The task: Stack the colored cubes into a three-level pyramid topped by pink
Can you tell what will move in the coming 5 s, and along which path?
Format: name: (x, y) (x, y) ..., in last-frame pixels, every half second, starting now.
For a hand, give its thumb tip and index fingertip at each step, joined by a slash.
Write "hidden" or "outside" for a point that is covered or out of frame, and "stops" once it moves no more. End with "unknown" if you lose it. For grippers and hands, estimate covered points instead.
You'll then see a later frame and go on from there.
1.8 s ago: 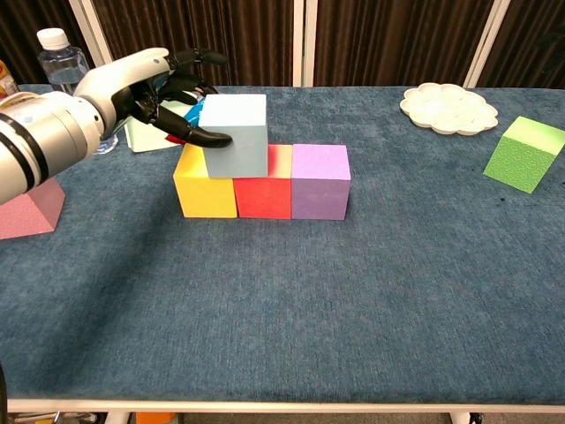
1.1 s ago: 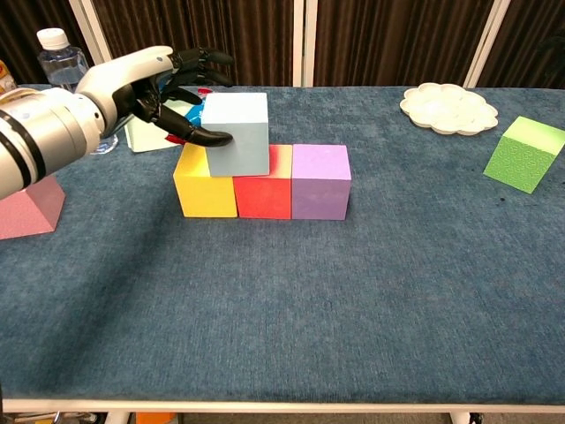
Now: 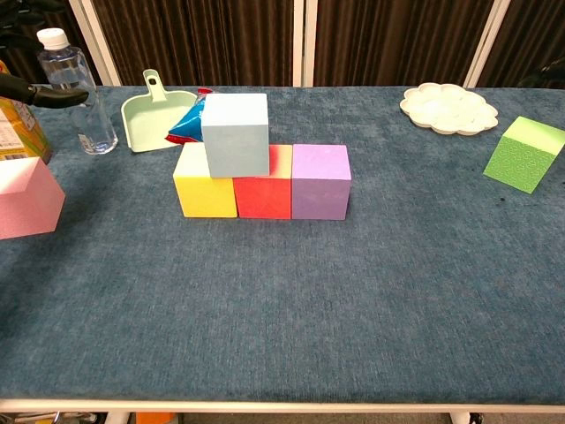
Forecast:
green cube: (525, 154) (525, 154) (517, 151) (483, 83) (427, 70) (358, 104) (323, 115) (315, 126) (310, 132) stops
left robot hand: (87, 95)/(64, 6) (79, 108)/(56, 11) (72, 111)/(50, 12) (41, 92)/(12, 0) outside outside outside outside outside outside outside
right robot hand: (563, 137)/(521, 83) (558, 152)/(484, 95) (533, 159)/(464, 93) (498, 90)/(454, 13) (436, 75)/(409, 1) (360, 109)/(351, 9) (320, 121)/(312, 23) (314, 131)/(304, 37) (304, 131)/(294, 37) (322, 122)/(281, 22) (351, 128)/(306, 38)

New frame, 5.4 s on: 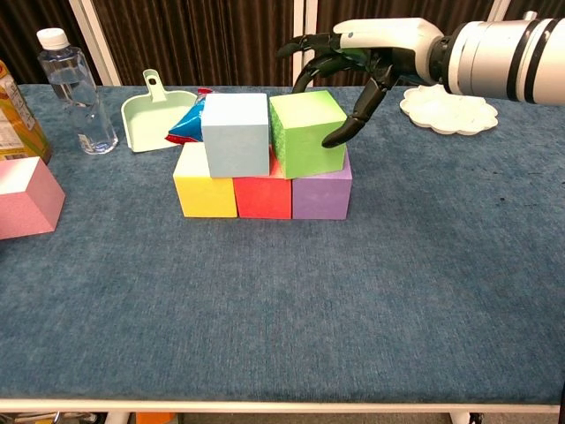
green cube: (309, 133) (311, 129) (313, 116) (307, 128) (305, 133) stops
right robot hand: (323, 144)/(278, 56) (314, 138)/(275, 49) (315, 126)/(281, 31) (306, 140)/(278, 44) (303, 146)/(277, 49) (302, 143)/(278, 46) (301, 145)/(279, 48) (300, 147)/(280, 49) (300, 148)/(281, 52) (300, 150)/(278, 55) (290, 140)/(268, 40)

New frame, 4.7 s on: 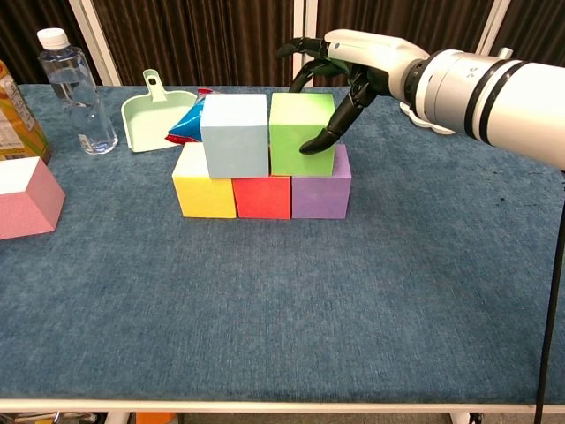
right robot hand: (300, 151)/(276, 57) (283, 132)/(262, 29) (231, 141)/(206, 40) (230, 135)/(211, 36) (227, 131)/(213, 31) (228, 131)/(215, 30) (230, 133)/(215, 33) (229, 136)/(211, 35) (232, 119)/(212, 12) (303, 122)/(278, 19) (317, 136)/(289, 41)

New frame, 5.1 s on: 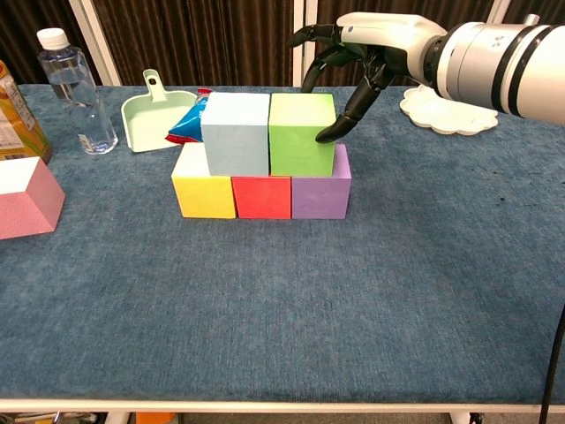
green cube: (303, 134) (300, 132) (300, 133) (297, 134) stops
right robot hand: (316, 140)/(288, 46) (312, 134)/(290, 42) (312, 135)/(289, 43) (309, 137)/(285, 45) (307, 138)/(282, 45) (306, 137)/(277, 43) (305, 138)/(276, 44) (304, 140)/(276, 46) (307, 140)/(277, 50) (310, 139)/(278, 45) (306, 132)/(275, 32)

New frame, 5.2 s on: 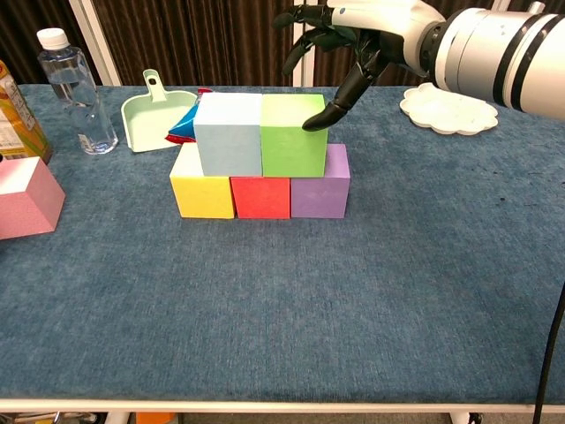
pink cube: (19, 199) (19, 199) (19, 199) (19, 199) (19, 199) (19, 199) (19, 199) (19, 199) (19, 199) (19, 199) (16, 188)
left robot hand: (2, 158)/(0, 64) (47, 184)/(54, 82) (101, 165)/(114, 79) (142, 177)/(150, 86) (167, 180)/(173, 90) (179, 177)/(185, 88) (176, 179)/(181, 89) (132, 160)/(138, 61) (4, 177)/(24, 74) (3, 212)/(32, 123) (9, 203)/(26, 110)
right robot hand: (303, 127)/(273, 26) (316, 79)/(287, 0) (360, 8)/(340, 0) (374, 18)/(356, 0) (385, 27)/(367, 0) (397, 35)/(378, 0) (393, 42)/(374, 0) (403, 22)/(385, 0) (420, 19)/(400, 0) (423, 23)/(403, 0) (420, 33)/(401, 0)

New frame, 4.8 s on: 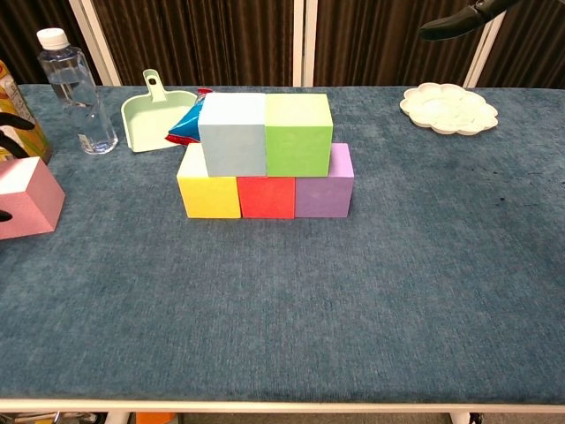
pink cube: (19, 199) (10, 171) (52, 56) (190, 43) (237, 58) (255, 73) (256, 70) (253, 70) (251, 73) (254, 75) (256, 78)
left robot hand: (11, 216)/(34, 127) (7, 182)/(16, 85) (55, 58)/(52, 15) (204, 47)/(203, 0) (253, 64)/(259, 0) (272, 79)/(284, 0) (274, 72)/(285, 0) (272, 73)/(282, 0) (270, 74)/(279, 0) (274, 78)/(285, 0) (277, 80)/(290, 1)
right robot hand: (420, 33)/(401, 0) outside outside outside outside outside outside outside (537, 3)/(522, 0) (544, 8)/(528, 0) (543, 15)/(528, 0)

